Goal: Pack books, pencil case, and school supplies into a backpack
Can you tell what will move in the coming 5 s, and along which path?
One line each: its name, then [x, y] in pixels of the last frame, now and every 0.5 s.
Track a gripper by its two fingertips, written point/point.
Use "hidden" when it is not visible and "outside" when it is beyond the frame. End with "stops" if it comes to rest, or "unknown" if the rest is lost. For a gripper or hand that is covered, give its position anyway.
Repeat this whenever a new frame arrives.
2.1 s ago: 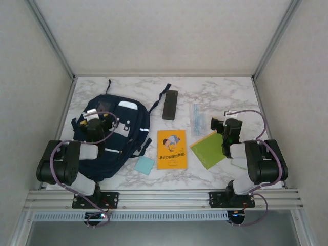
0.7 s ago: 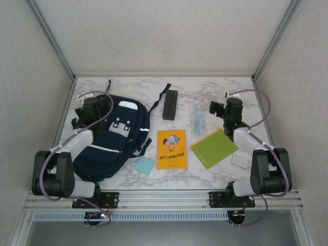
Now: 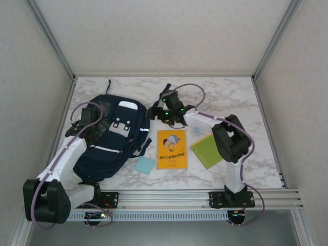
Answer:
navy backpack: [111, 135] [110, 135] [131, 112] [139, 106] [139, 102] [138, 102] [139, 101] [139, 99] [141, 100] [144, 100] [144, 99]
left gripper: [96, 137]/[108, 124] [102, 148]/[112, 137] [125, 118]/[130, 111] [141, 101]/[142, 94] [147, 135]/[146, 127] [153, 132]/[153, 126] [151, 126]/[152, 121] [147, 124]/[148, 119] [145, 124]/[146, 119] [144, 124]/[145, 120] [153, 122]/[155, 118]
right gripper: [150, 109]/[149, 118] [145, 115]/[145, 121] [159, 103]/[158, 107] [168, 106]/[167, 110] [168, 103]/[167, 107] [167, 103]/[166, 107] [170, 101]/[169, 105] [171, 101]/[169, 105] [173, 101]/[172, 105] stops

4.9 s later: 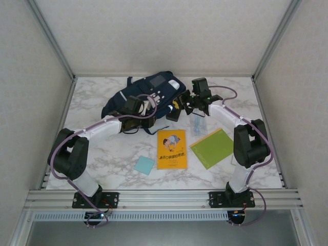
navy backpack: [144, 99] [147, 96] [150, 93] [152, 92] [156, 94] [160, 95] [164, 96] [163, 99] [164, 100] [167, 100] [165, 97]
left gripper: [153, 123]/[155, 118] [154, 118]/[155, 114] [154, 113]/[156, 109] [154, 112]/[155, 108] [149, 114]/[151, 110] [144, 117]/[146, 113] [141, 119]/[143, 116] [142, 124]/[145, 120] [142, 125]/[145, 122] [137, 125]/[139, 122] [136, 120]/[138, 117]
right gripper: [176, 100]/[175, 105] [176, 100]/[175, 104] [176, 99]/[175, 104] [178, 99]/[177, 104] [181, 97]/[184, 105] [185, 94]/[190, 106] [189, 95]/[196, 110] [168, 114]/[180, 131] [158, 119]/[162, 126] [166, 118]/[168, 122] [173, 104]/[175, 108]

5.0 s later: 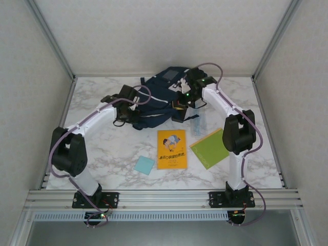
navy backpack: [165, 97] [164, 99] [170, 100] [169, 101] [166, 100] [162, 105] [163, 106] [163, 105] [144, 105] stops
left gripper: [136, 120]/[138, 117] [146, 121]/[149, 118] [153, 127]/[156, 124] [155, 128]/[157, 125] [151, 130]/[153, 127] [140, 128]/[143, 125] [135, 122]/[138, 119] [132, 119]/[135, 114] [129, 130]/[132, 125] [132, 130]/[134, 125] [126, 129]/[129, 126]
right gripper: [173, 104]/[175, 108] [174, 92]/[190, 99] [176, 119]/[192, 134] [166, 124]/[173, 135] [168, 117]/[170, 121] [174, 118]/[175, 122] [179, 118]/[180, 122] [182, 117]/[183, 121] [176, 90]/[178, 95] [178, 110]/[193, 117] [177, 121]/[180, 127]

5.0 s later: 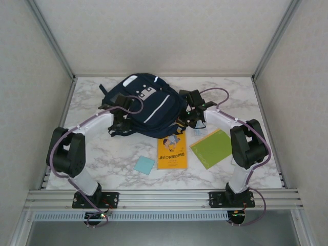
navy backpack: [144, 105] [133, 96] stops
orange picture book: [172, 149] [172, 149] [172, 149] [172, 149] [171, 149] [169, 149] [169, 147] [174, 143] [175, 143] [178, 141] [182, 138]
left gripper: [126, 129]/[129, 126] [127, 123]/[129, 119] [144, 128]/[143, 119] [158, 140]/[158, 131] [166, 147]/[166, 138] [166, 147]/[166, 138] [162, 145]/[166, 135] [149, 141]/[167, 127] [156, 139]/[169, 124] [156, 136]/[169, 123] [155, 134]/[169, 121]
right gripper: [177, 121]/[180, 127] [165, 101]/[166, 106] [159, 101]/[173, 108] [169, 125]/[175, 133] [176, 139]/[176, 147] [176, 139]/[175, 146] [175, 136]/[174, 143] [173, 129]/[173, 134] [179, 133]/[179, 138] [182, 130]/[182, 134] [184, 124]/[184, 128]

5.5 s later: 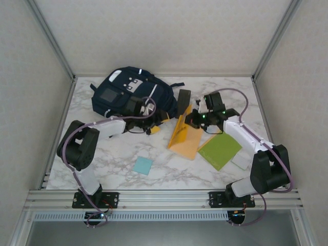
orange picture book: [186, 134] [174, 124] [164, 116] [164, 121] [168, 120] [161, 104] [160, 98] [178, 98] [196, 97] [211, 101] [211, 103]
left gripper: [154, 132]/[168, 119] [146, 126]/[158, 111] [141, 123]/[151, 106] [147, 126]/[154, 113] [153, 124]/[156, 118] [150, 107]/[153, 101] [149, 104]/[152, 98] [155, 103]/[157, 96] [161, 102]/[162, 93] [159, 112]/[164, 108] [154, 109]/[158, 106]
right gripper: [186, 118]/[186, 122] [173, 106]/[173, 111] [164, 99]/[164, 104] [172, 114]/[174, 120] [174, 113]/[183, 125] [177, 111]/[188, 129] [166, 104]/[171, 124] [185, 103]/[188, 115] [204, 101]/[206, 107] [217, 106]/[219, 110] [218, 107]/[219, 111]

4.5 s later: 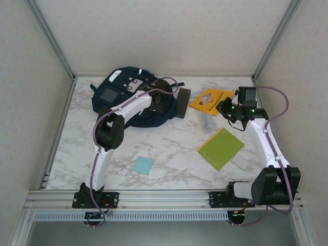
navy backpack: [134, 96] [134, 97] [135, 99] [138, 100] [138, 101] [138, 103] [137, 104] [135, 106] stops
orange picture book: [211, 101] [211, 103] [191, 102] [166, 100] [145, 100] [142, 103] hidden hidden hidden hidden hidden
left gripper: [159, 112]/[164, 108] [154, 109]/[158, 106] [149, 103]/[153, 100] [145, 96]/[149, 93] [142, 94]/[146, 91] [137, 97]/[142, 93] [142, 103]/[149, 98] [153, 111]/[163, 105] [163, 118]/[175, 112] [172, 125]/[185, 119] [188, 130]/[199, 127]
right gripper: [217, 106]/[219, 110] [218, 107]/[219, 111] [197, 104]/[198, 109] [171, 101]/[172, 105] [159, 100]/[161, 106] [182, 98]/[188, 110] [199, 110]/[210, 127] [212, 133]/[229, 151] [215, 139]/[234, 158] [213, 134]/[229, 153] [220, 135]/[239, 153]

